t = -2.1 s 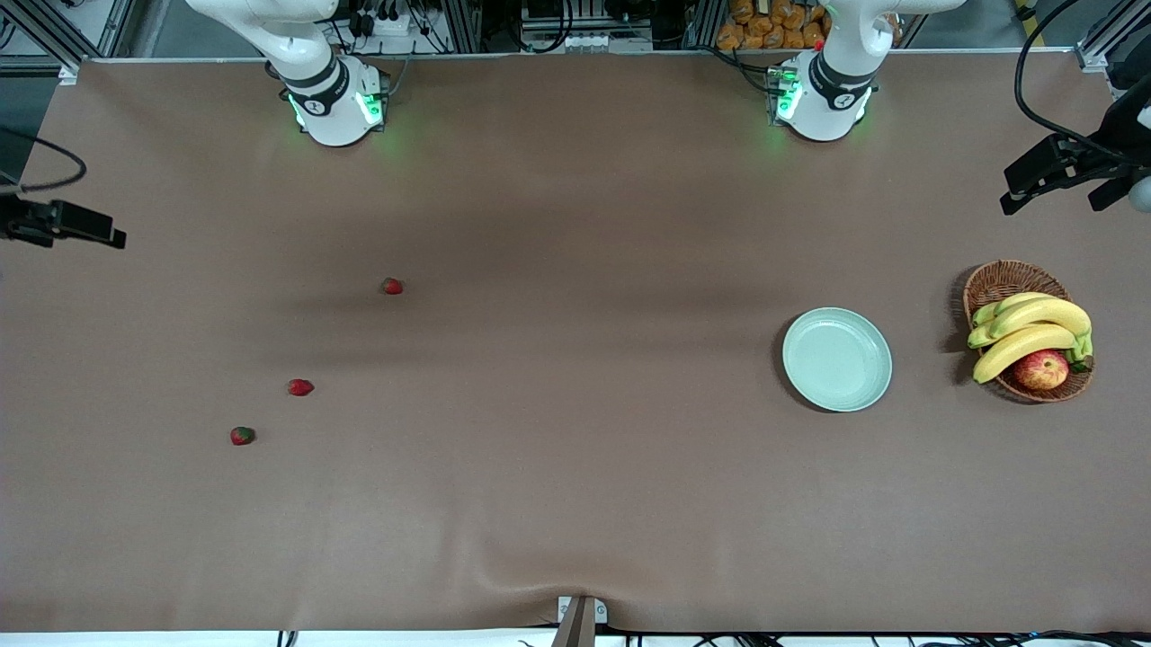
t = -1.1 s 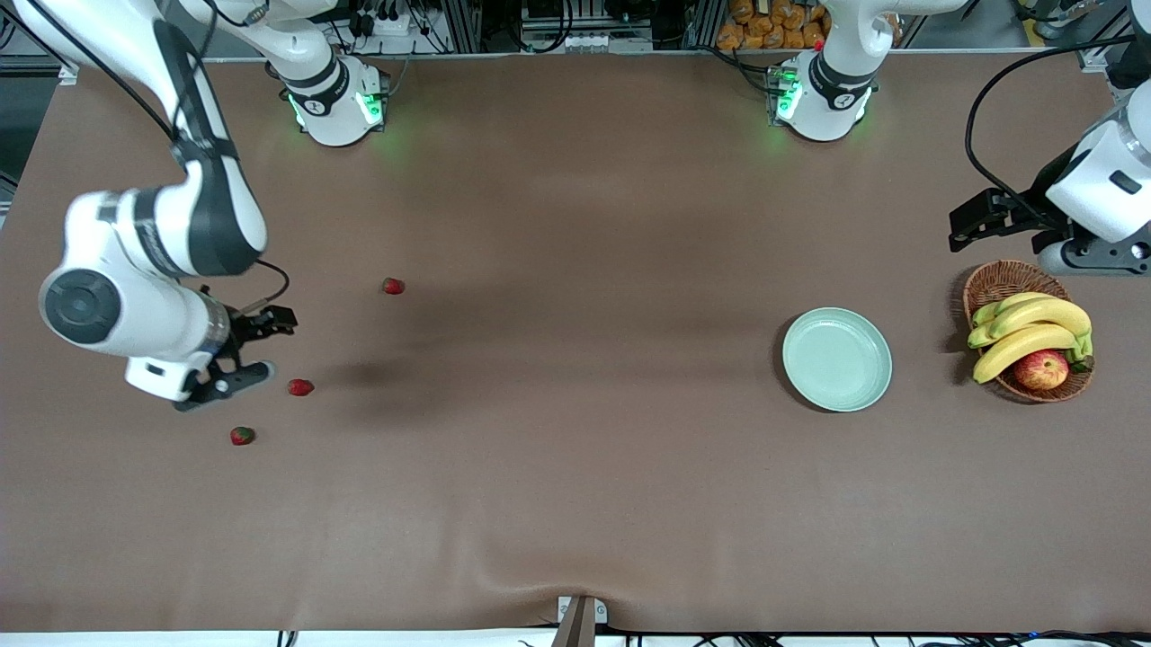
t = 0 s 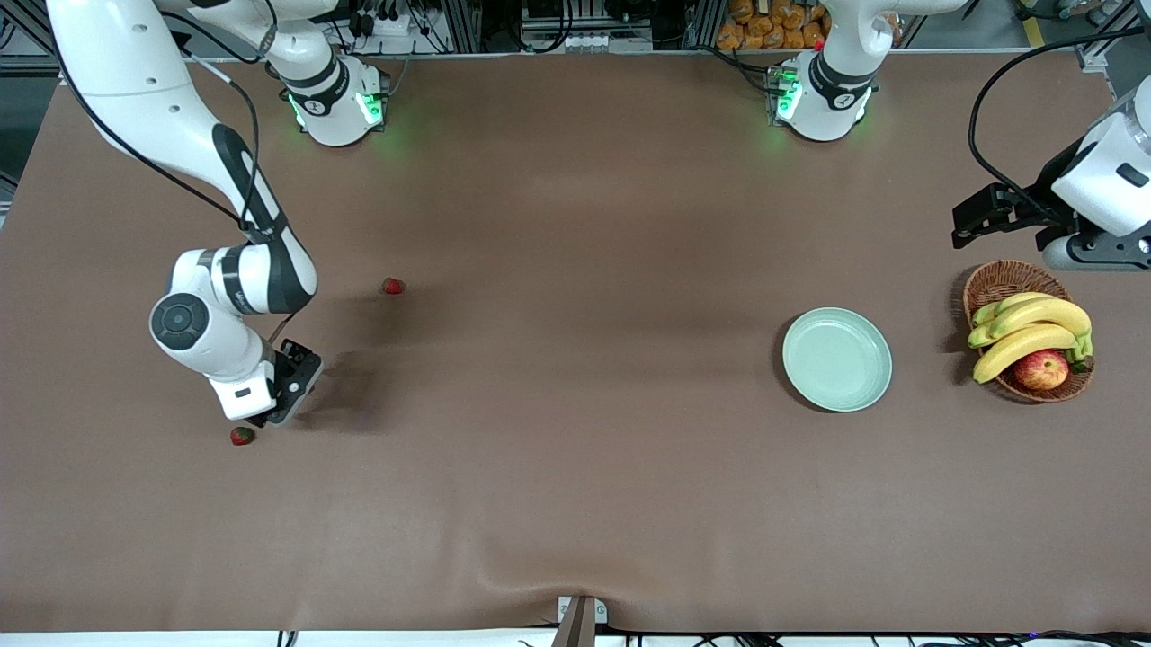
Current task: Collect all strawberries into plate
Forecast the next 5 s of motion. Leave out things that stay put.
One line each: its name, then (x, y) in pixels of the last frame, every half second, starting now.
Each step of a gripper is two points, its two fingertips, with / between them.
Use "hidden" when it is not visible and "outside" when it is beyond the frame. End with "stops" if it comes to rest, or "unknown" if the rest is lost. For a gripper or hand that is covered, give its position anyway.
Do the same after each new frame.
robot's left gripper: (958, 243)/(1035, 243) (955, 226)/(1033, 224) (952, 226)/(1030, 224) (948, 231)/(1025, 228) (944, 237)/(1021, 235) (938, 254)/(1015, 251) (934, 268)/(1010, 266) (922, 276)/(997, 274) (902, 273)/(976, 272) (851, 274)/(922, 271) (837, 280)/(906, 278)
robot's right gripper: (276, 415)/(304, 373) (282, 416)/(306, 374) (292, 407)/(304, 385) (291, 402)/(298, 388) (337, 405)/(343, 389) (472, 378)/(480, 362) (587, 347)/(597, 334) (652, 342)/(663, 331) (661, 347)/(672, 336) (659, 351)/(675, 334) (651, 359)/(684, 325)

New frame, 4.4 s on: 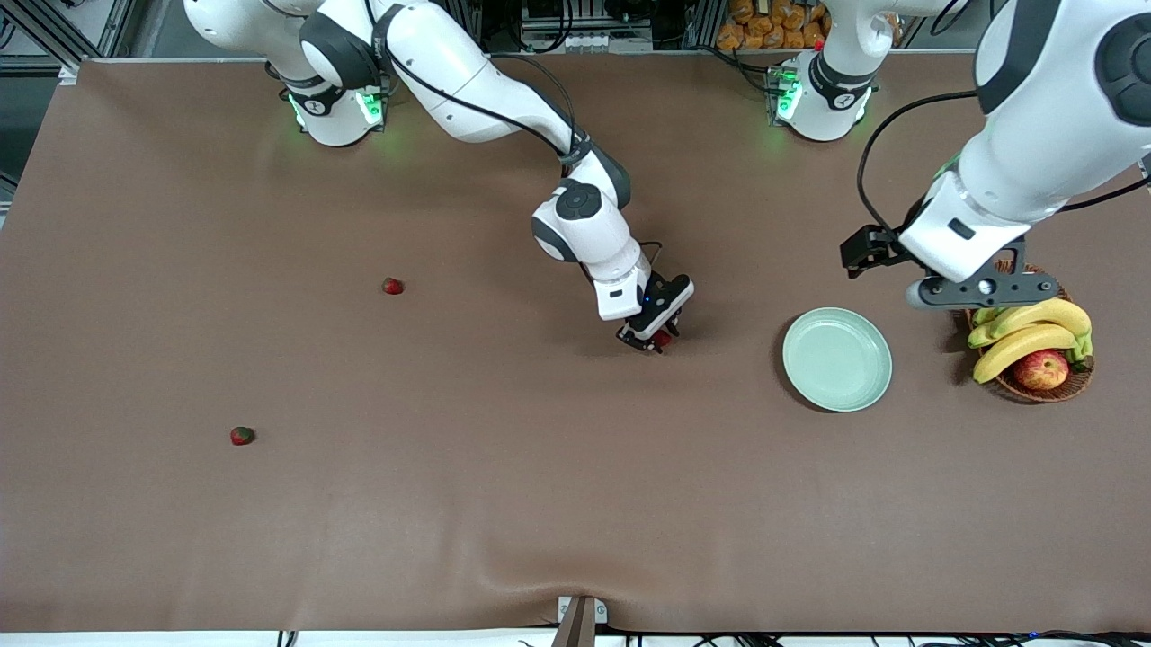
robot's left gripper: (854, 273)/(925, 270) (840, 279)/(909, 276) (765, 299)/(827, 288) (690, 330)/(741, 305) (660, 356)/(701, 325) (645, 377)/(677, 341) (657, 373)/(686, 338) (658, 369)/(685, 333) (658, 362)/(685, 326) (660, 357)/(681, 328) (664, 352)/(678, 333)
robot's right gripper: (659, 350)/(674, 336) (652, 359)/(686, 325) (565, 346)/(604, 314) (435, 344)/(474, 309) (374, 338)/(409, 300) (365, 314)/(395, 277) (372, 313)/(400, 277) (374, 309)/(401, 274) (375, 309)/(402, 274) (375, 307)/(402, 272) (381, 301)/(397, 281)

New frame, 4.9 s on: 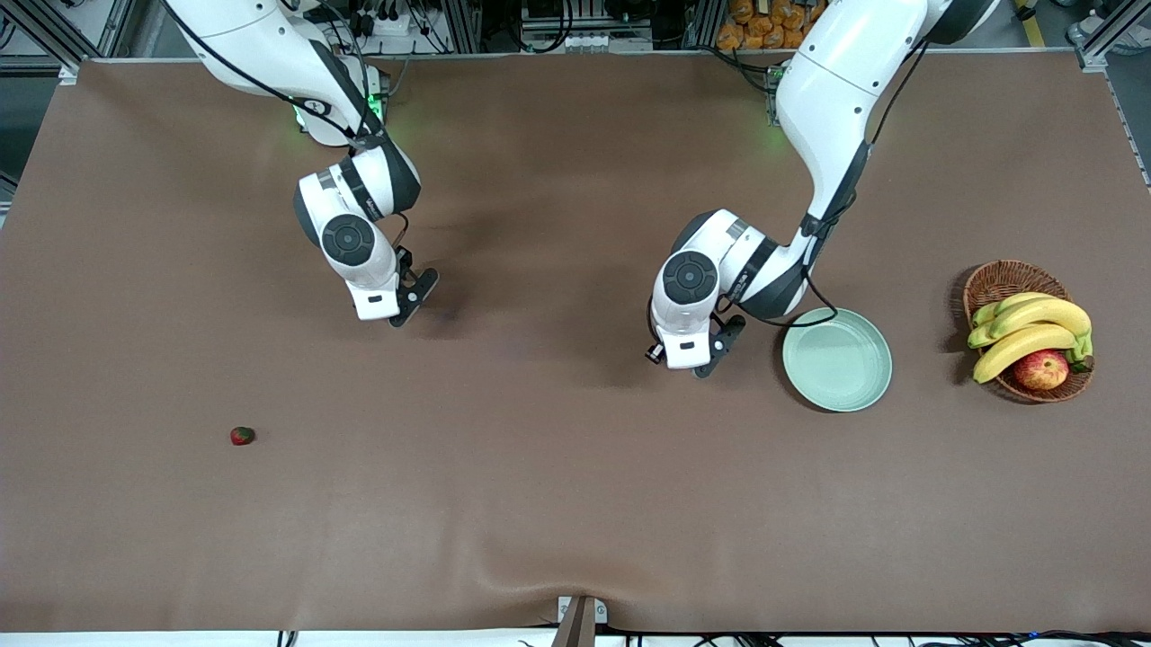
robot's left gripper: (663, 354)/(680, 330) (684, 354)/(694, 341) (784, 357)/(797, 344) (847, 348)/(861, 338) (848, 361)/(885, 333) (871, 367)/(914, 333) (803, 361)/(846, 328) (748, 361)/(789, 329) (731, 369)/(768, 336) (677, 377)/(709, 343) (659, 378)/(685, 341)
robot's right gripper: (380, 302)/(399, 277) (383, 298)/(393, 286) (384, 307)/(394, 294) (439, 325)/(451, 312) (502, 358)/(515, 345) (569, 367)/(583, 358) (637, 352)/(652, 345) (644, 346)/(667, 335) (600, 370)/(646, 352) (428, 388)/(479, 374) (235, 406)/(284, 415)

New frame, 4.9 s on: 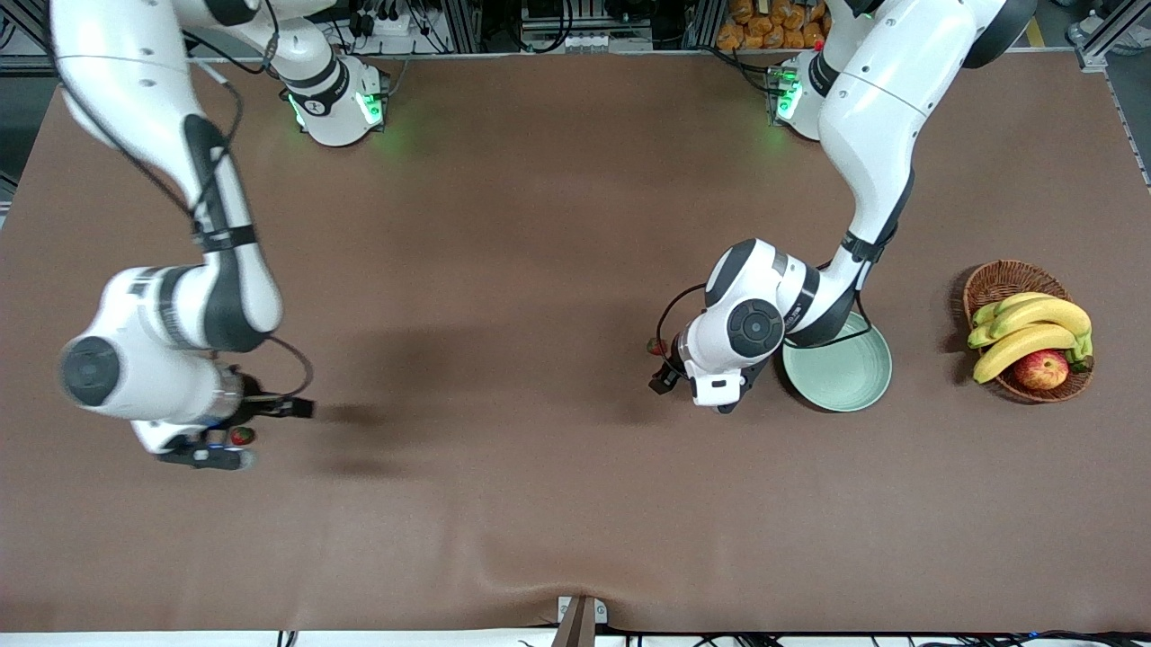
red strawberry: (656, 345) hidden hidden hidden hidden (833, 343) (834, 345) (835, 347) (836, 349) hidden hidden
red strawberry with green top: (243, 435) (243, 435) (243, 435) hidden hidden hidden hidden hidden hidden (646, 323) (644, 328)
robot's left gripper: (659, 379)/(686, 342) (649, 370)/(671, 331) (650, 365)/(669, 331) (654, 358)/(662, 344) (729, 366)/(738, 351) (823, 355)/(833, 342) (841, 358)/(860, 338) (868, 377)/(902, 338) (829, 361)/(871, 323) (756, 364)/(798, 330) (758, 369)/(798, 334)
robot's right gripper: (265, 406)/(315, 411) (191, 404)/(233, 422) (201, 413)/(238, 435) (212, 417)/(245, 441) (214, 420)/(248, 444) (224, 424)/(250, 442) (238, 432)/(251, 440) (369, 441)/(386, 441) (549, 382)/(566, 379) (639, 325)/(654, 319) (623, 337)/(654, 326)

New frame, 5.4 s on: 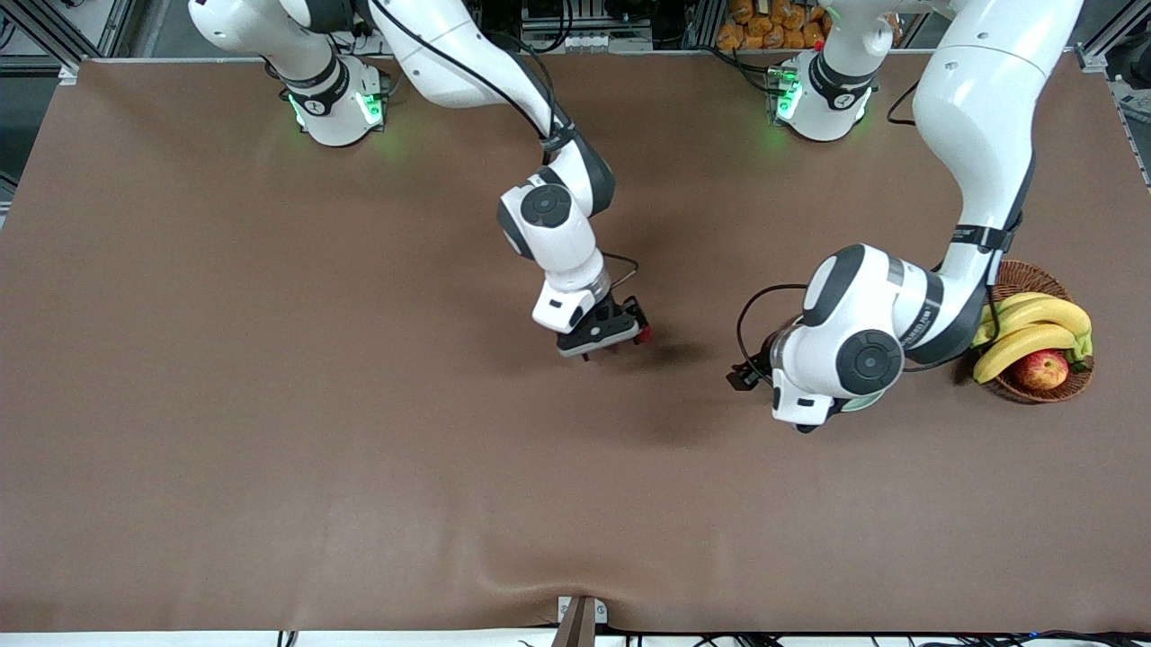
red strawberry with green top: (642, 332) hidden hidden hidden hidden hidden hidden hidden (804, 349) (801, 365) (800, 368)
robot's left gripper: (738, 370)/(778, 338) (662, 353)/(707, 332) (616, 347)/(661, 336) (621, 340)/(661, 331) (633, 334)/(648, 330) (667, 336)/(682, 331) (749, 339)/(764, 330) (785, 336)/(799, 326) (818, 344)/(842, 329) (798, 362)/(842, 331) (798, 329)/(853, 297)
robot's right gripper: (586, 357)/(632, 342) (476, 370)/(529, 354) (362, 344)/(421, 326) (236, 301)/(305, 288) (147, 226)/(225, 223) (128, 206)/(206, 206) (103, 201)/(180, 206) (104, 212)/(181, 217) stops

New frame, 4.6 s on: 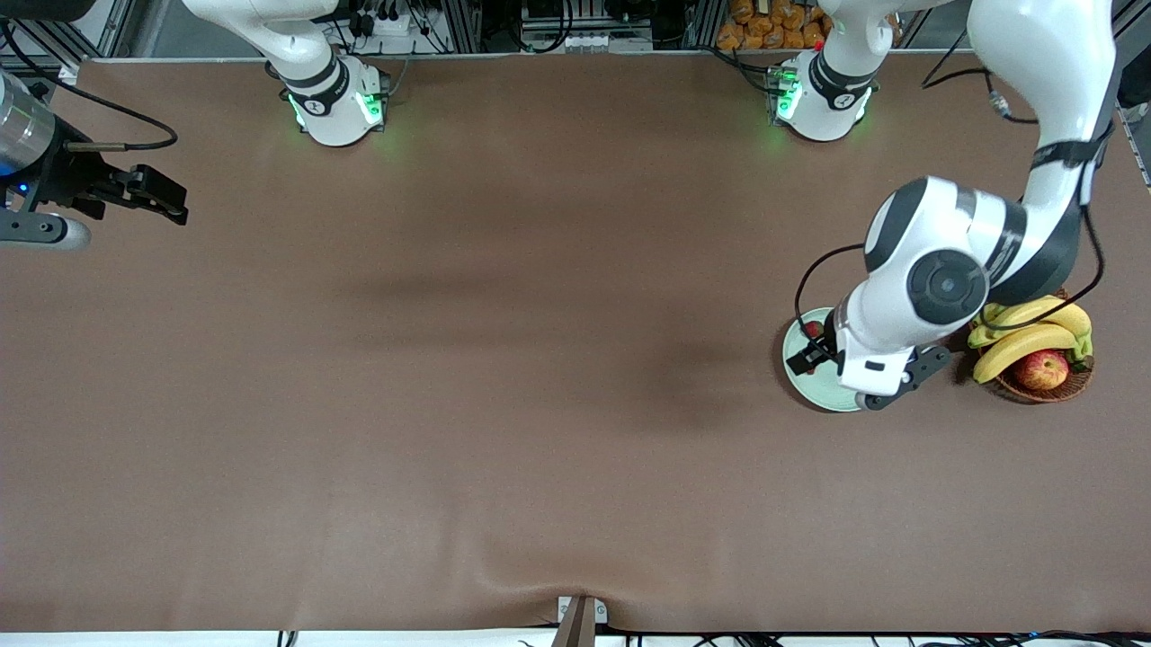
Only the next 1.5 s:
robot's left gripper: (802, 361)/(847, 329) (796, 315)/(853, 284) (865, 246)/(935, 226) (940, 237)/(1012, 224)

